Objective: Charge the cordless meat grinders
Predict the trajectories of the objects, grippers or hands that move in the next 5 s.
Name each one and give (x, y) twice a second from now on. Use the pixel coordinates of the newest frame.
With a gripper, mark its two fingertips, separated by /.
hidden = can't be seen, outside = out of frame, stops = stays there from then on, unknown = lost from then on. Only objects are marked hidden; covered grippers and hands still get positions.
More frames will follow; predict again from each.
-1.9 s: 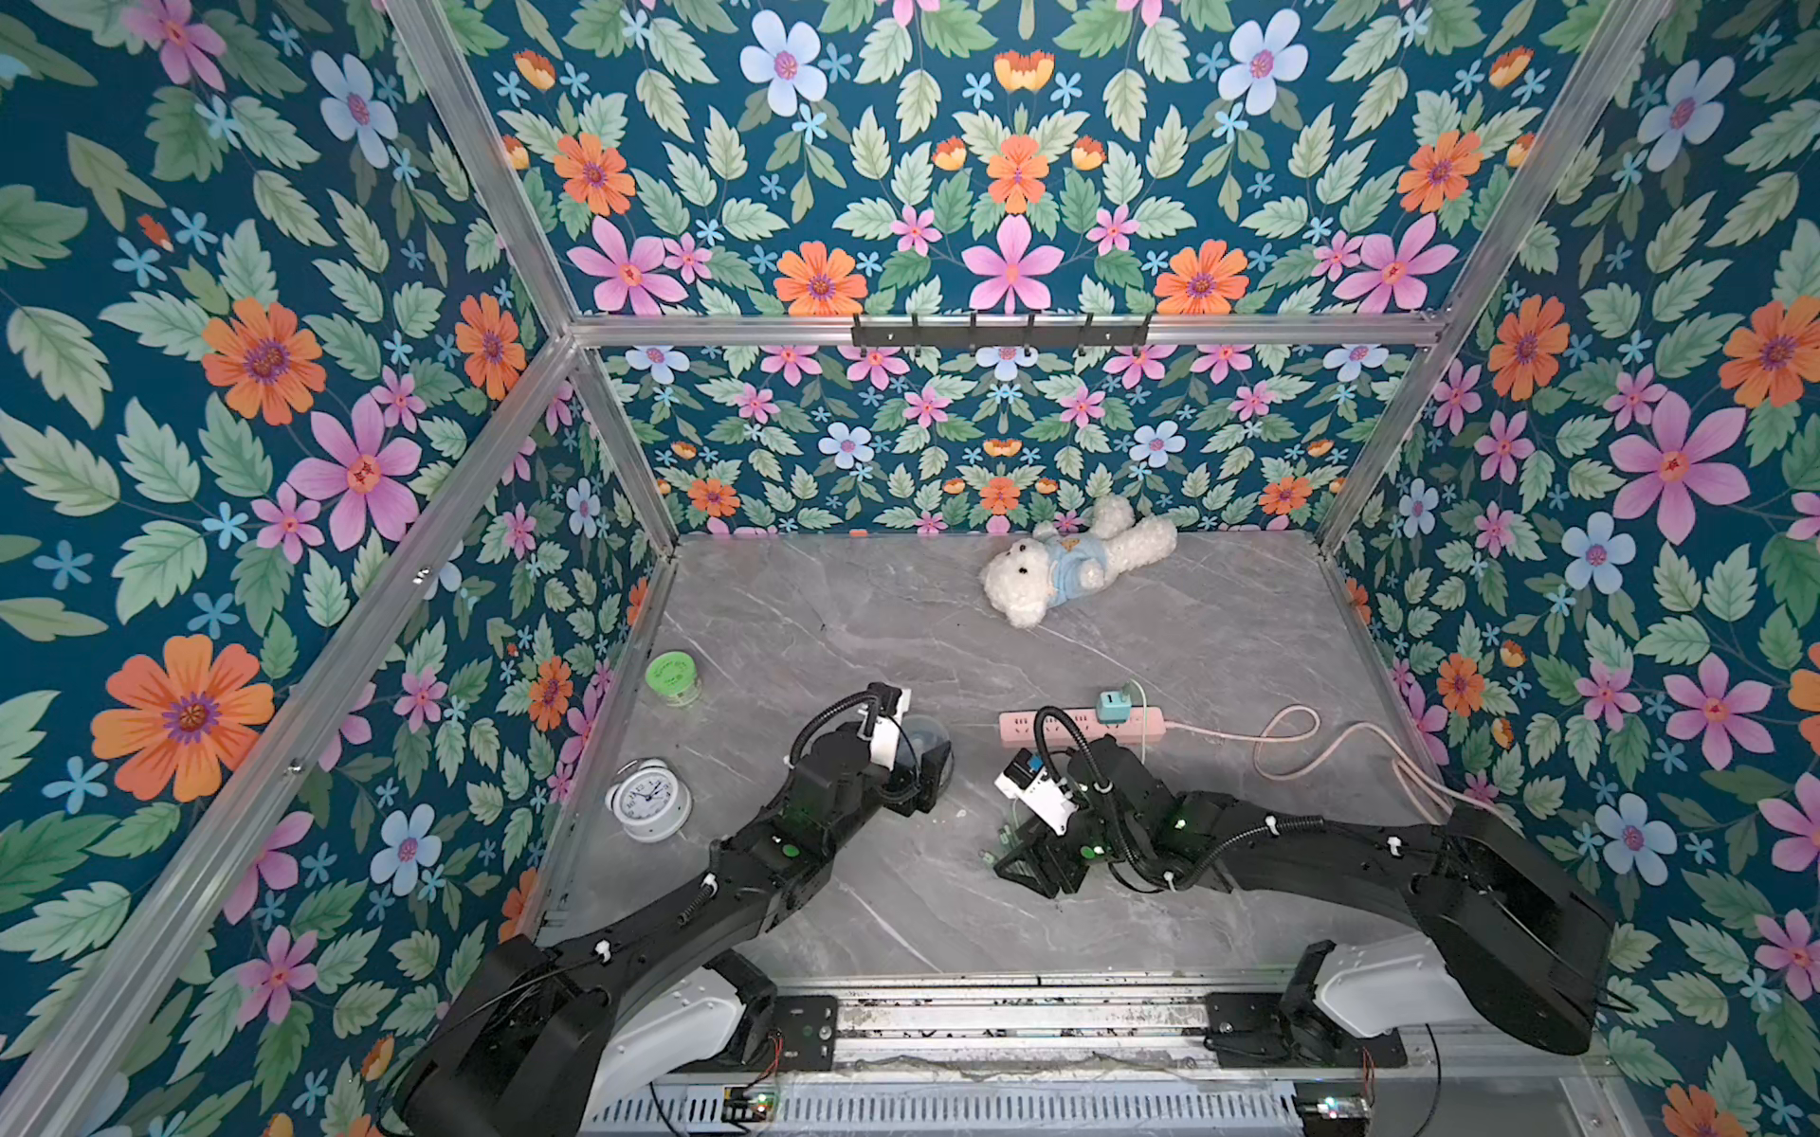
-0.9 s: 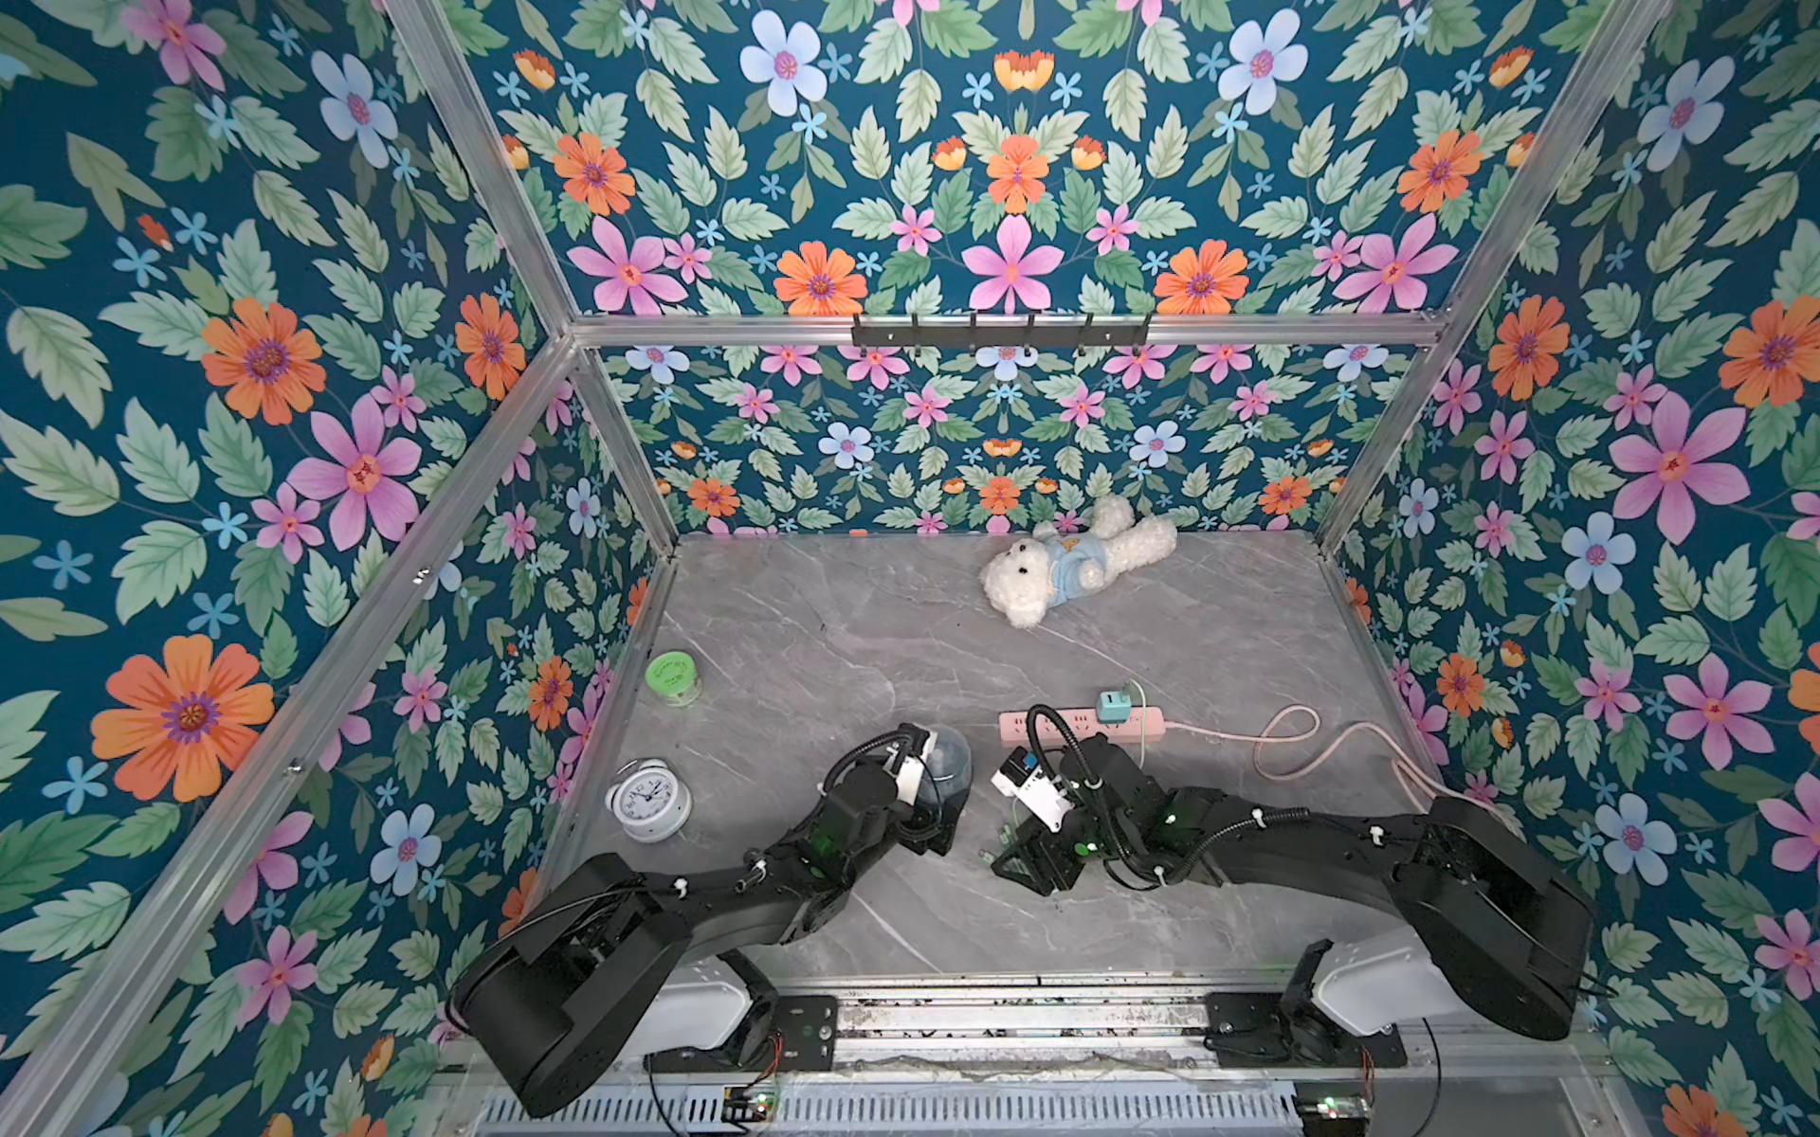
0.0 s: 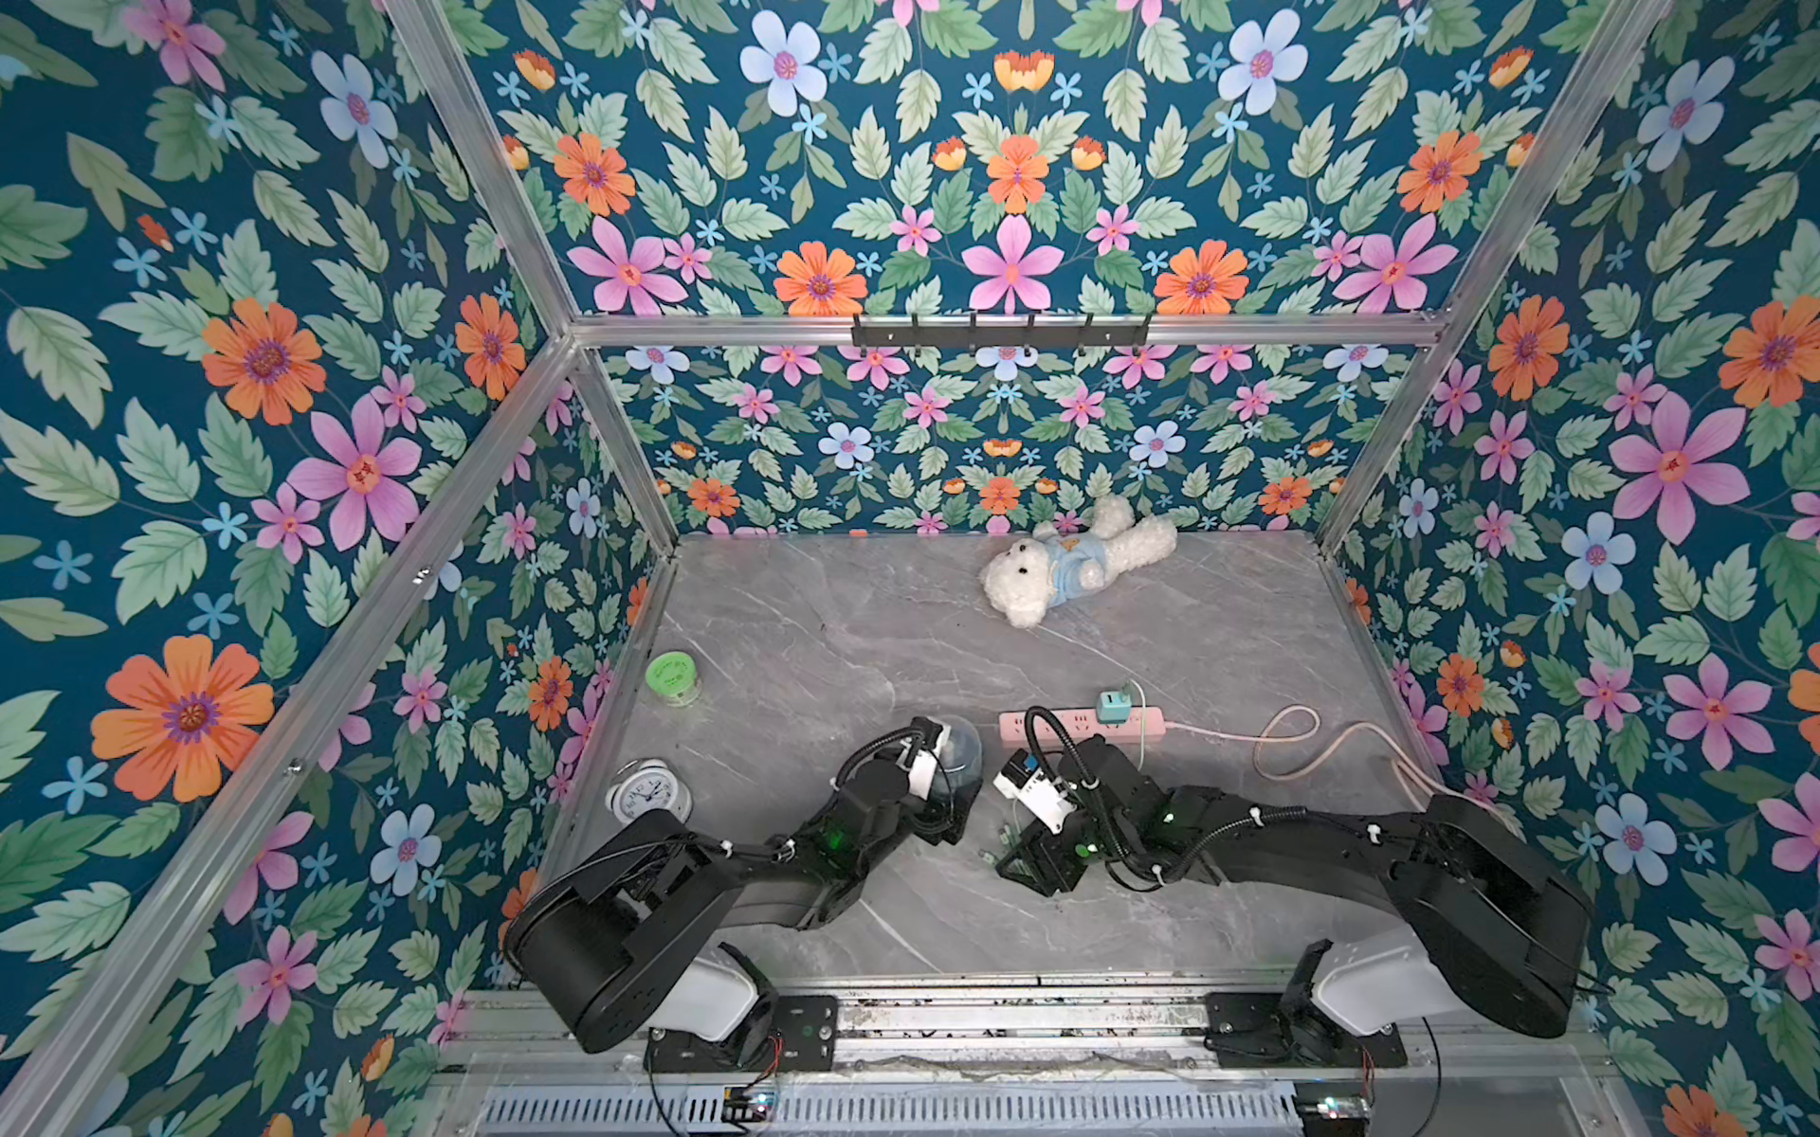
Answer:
blue-grey meat grinder with clear bowl: (947, 759) (919, 756) (911, 756) (903, 754) (919, 752) (934, 749) stops
robot's left gripper: (923, 754)/(976, 783) (903, 749)/(956, 778) (892, 748)/(945, 775) (885, 744)/(938, 769) (902, 747)/(950, 778) (928, 732)/(969, 772) stops
robot's right gripper: (999, 871)/(1023, 841) (993, 874)/(1009, 854) (990, 882)/(1005, 862) (991, 871)/(992, 870) (1021, 826)/(1023, 824) (1000, 815)/(1002, 814) (987, 797)/(988, 797) stops

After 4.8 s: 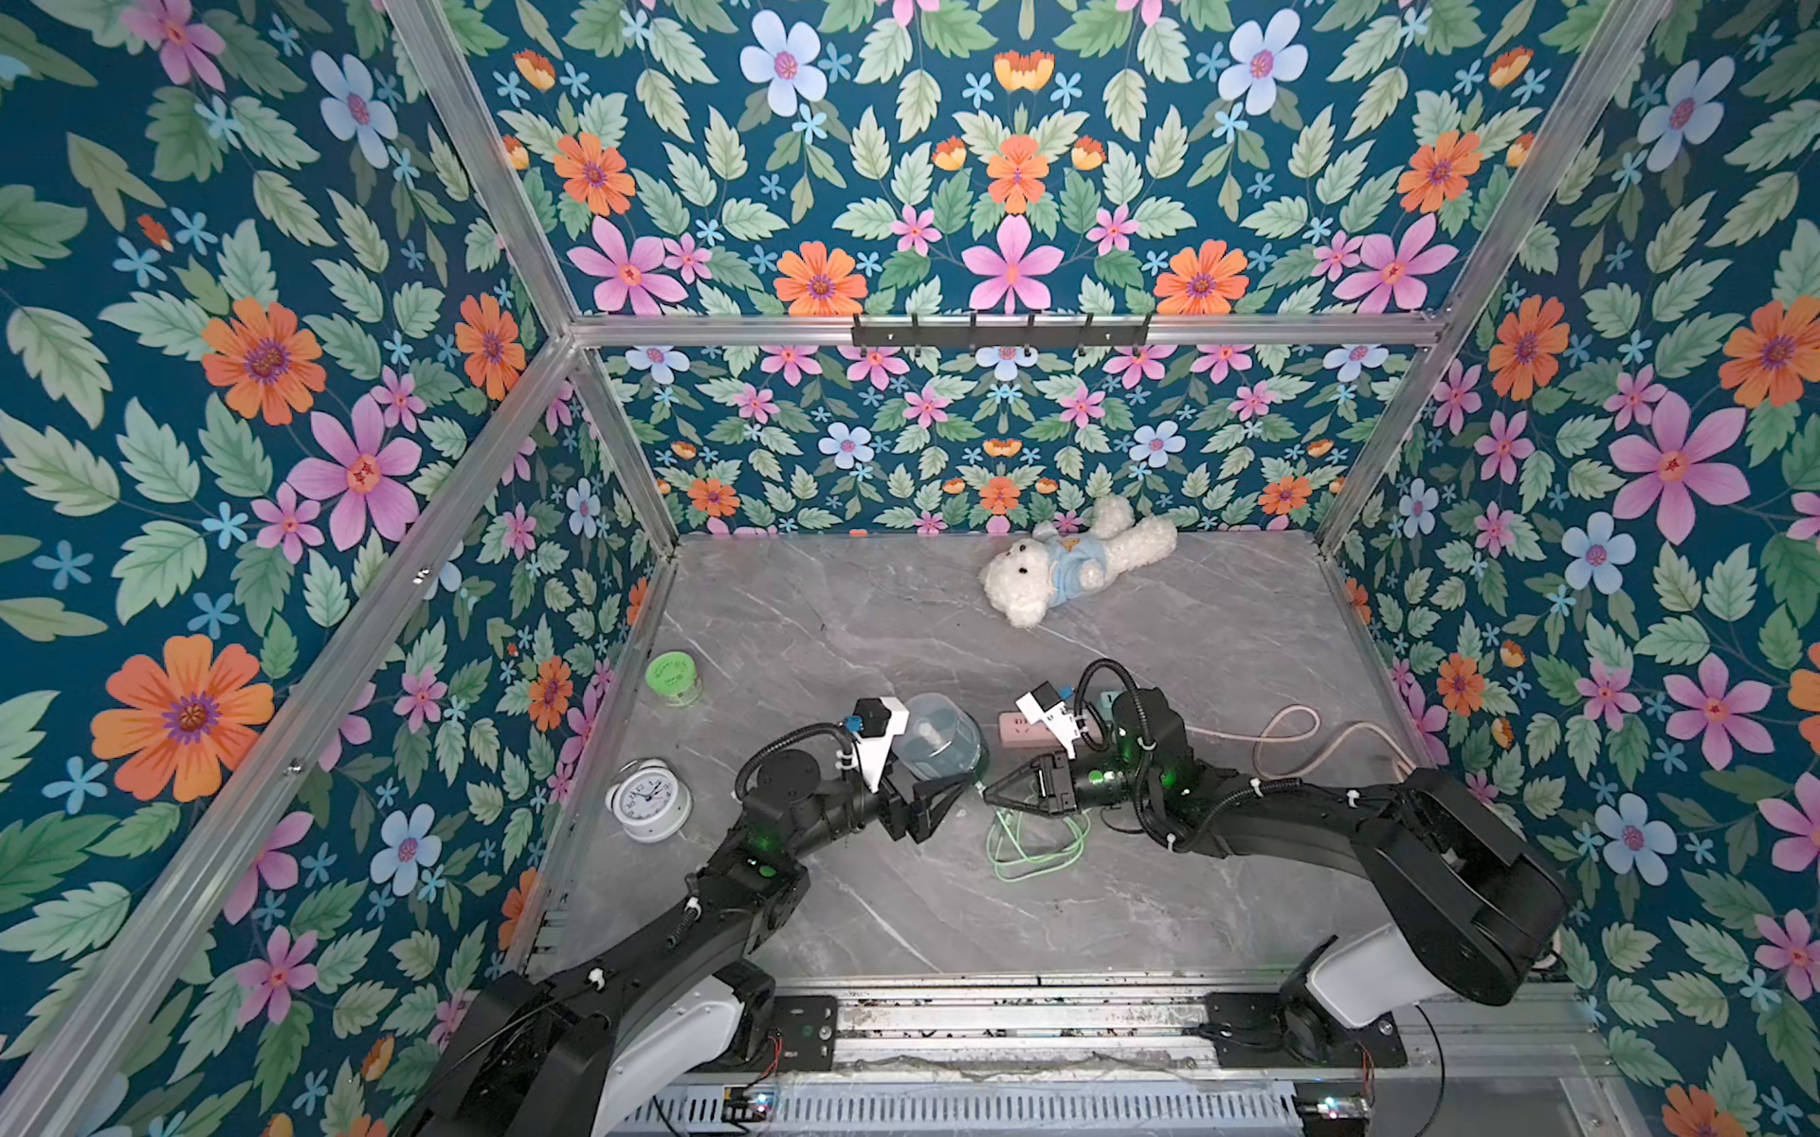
robot's right gripper: (986, 792)/(987, 793) (1000, 787)/(1000, 787) (1008, 789)/(1009, 789) (1004, 781)/(1004, 781) (1001, 773)/(1002, 773) (1007, 763)/(1008, 764) (1003, 772)/(1004, 772) (1005, 766)/(1005, 766) (1003, 763)/(1003, 763) (1008, 746)/(1011, 748) (1018, 741)/(1030, 743)

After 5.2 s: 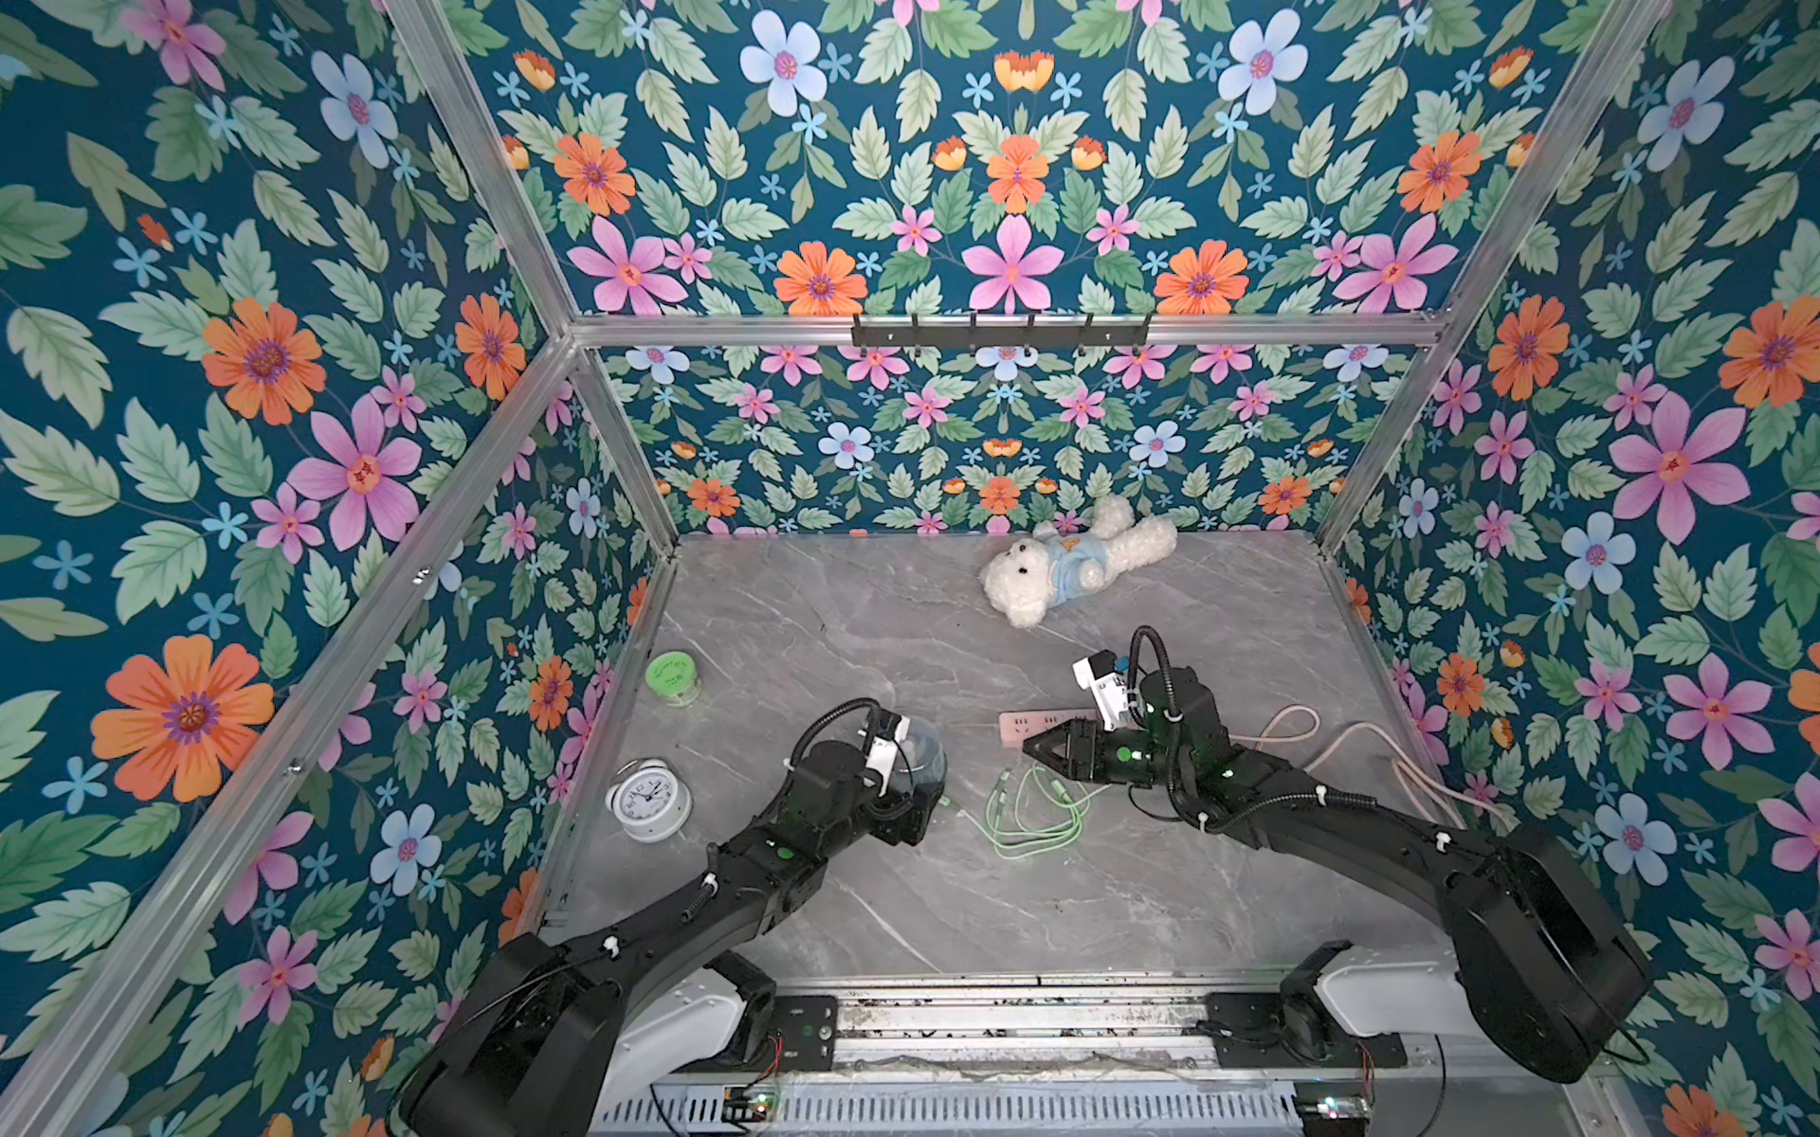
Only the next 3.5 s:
robot's left gripper: (888, 763)/(942, 788) (886, 776)/(941, 799) (887, 762)/(949, 786) (855, 696)/(926, 713) (692, 685)/(764, 662) (694, 718)/(763, 698) (709, 702)/(778, 687) (709, 701)/(779, 687)
robot's right gripper: (1025, 745)/(1039, 747) (1028, 744)/(1050, 747) (1035, 744)/(1066, 745) (1078, 716)/(1122, 717) (1210, 699)/(1280, 713) (1256, 711)/(1329, 737) (1213, 713)/(1283, 722) (1223, 690)/(1290, 701)

